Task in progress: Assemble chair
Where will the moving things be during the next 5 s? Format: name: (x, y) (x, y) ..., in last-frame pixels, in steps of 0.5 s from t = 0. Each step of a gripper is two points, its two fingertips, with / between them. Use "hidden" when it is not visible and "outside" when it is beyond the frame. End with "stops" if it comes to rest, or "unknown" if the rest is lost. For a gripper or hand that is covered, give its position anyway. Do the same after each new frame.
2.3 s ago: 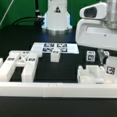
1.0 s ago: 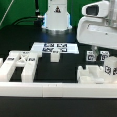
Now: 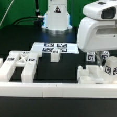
white chair seat: (97, 78) (97, 78) (94, 77) (89, 76) stops
white tagged chair leg: (111, 69) (111, 70) (108, 70) (103, 69) stops
gripper: (103, 65)/outside (107, 64)/(116, 63) (105, 63)/(116, 64) (97, 62)/(108, 65) (90, 57)/(114, 62) (84, 52)/(109, 55) (78, 45)/(102, 47) (63, 47)/(85, 49) (52, 49)/(71, 51) (47, 52)/(65, 54) (45, 52)/(63, 53)

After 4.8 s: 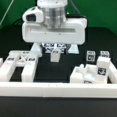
white tagged chair leg: (55, 55) (55, 55) (55, 55) (55, 55) (55, 55) (58, 45) (57, 45) (59, 47) (61, 49) (65, 54) (70, 57)
gripper: (46, 53)/(64, 54) (46, 52)/(64, 52) (46, 53)/(63, 54) (46, 55)/(63, 56) (51, 55)/(59, 56) (55, 43)/(63, 43) (53, 43)/(62, 43) (56, 45)/(65, 45) (56, 47)/(66, 47) (58, 48)/(69, 49) (67, 50)/(78, 51)

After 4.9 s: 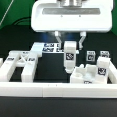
white tagged chair leg: (70, 57) (73, 59) (79, 60) (79, 62) (79, 64) (79, 64) (79, 64) stops
gripper: (65, 49)/(76, 49) (68, 51)/(79, 51) (75, 53)/(86, 53) (73, 54)/(84, 55) (74, 58)/(85, 58) (70, 57)/(88, 57) (63, 51)/(88, 52) (64, 52)/(89, 52) (64, 54)/(88, 54) (71, 55)/(84, 55) (74, 55)/(84, 56)

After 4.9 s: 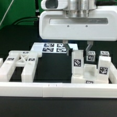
white chair seat: (90, 76) (94, 77) (95, 77) (95, 77) (95, 77) (95, 77) (95, 77) (97, 77) stops
white tagged chair leg: (104, 69) (108, 70) (109, 70) (110, 70) (110, 70) (110, 70) (110, 70) (111, 68) (111, 68) stops
white tagged chair leg: (78, 64) (82, 65) (83, 65) (84, 65) (84, 65) (84, 65) (84, 65) (85, 65) (86, 65) (87, 65) (87, 65)
gripper: (73, 55)/(83, 56) (77, 55)/(86, 57) (80, 56)/(86, 58) (77, 55)/(94, 59) (74, 56)/(97, 58) (74, 57)/(97, 57) (79, 57)/(90, 57) (81, 57)/(92, 58) (84, 56)/(91, 59) (80, 56)/(96, 60) (75, 57)/(98, 58)

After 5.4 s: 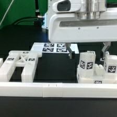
white tagged chair leg: (87, 65) (87, 65) (86, 66) (86, 66) (86, 66) (87, 66) (87, 66) (87, 66) (86, 66) (85, 65) (85, 65)
gripper: (75, 58)/(99, 57) (78, 58)/(93, 57) (81, 58)/(91, 58) (82, 57)/(92, 58) (86, 57)/(92, 59) (85, 56)/(93, 60) (78, 56)/(99, 60) (74, 59)/(98, 60) (74, 60)/(97, 59) (80, 60)/(90, 60) (81, 60)/(90, 61)

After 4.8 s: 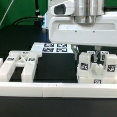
white chair seat: (97, 76) (97, 76) (97, 76) (97, 76) (97, 76) (97, 76) (93, 76) (97, 76) stops
white tagged chair leg: (110, 67) (110, 67) (110, 67) (110, 67) (110, 67) (110, 67) (107, 67) (110, 67) stops
gripper: (81, 60)/(91, 61) (83, 59)/(90, 62) (78, 58)/(92, 64) (71, 60)/(95, 62) (70, 61)/(94, 61) (73, 62)/(92, 60) (78, 62)/(88, 61) (81, 61)/(92, 62) (84, 61)/(91, 64) (80, 60)/(97, 66) (74, 61)/(97, 64)

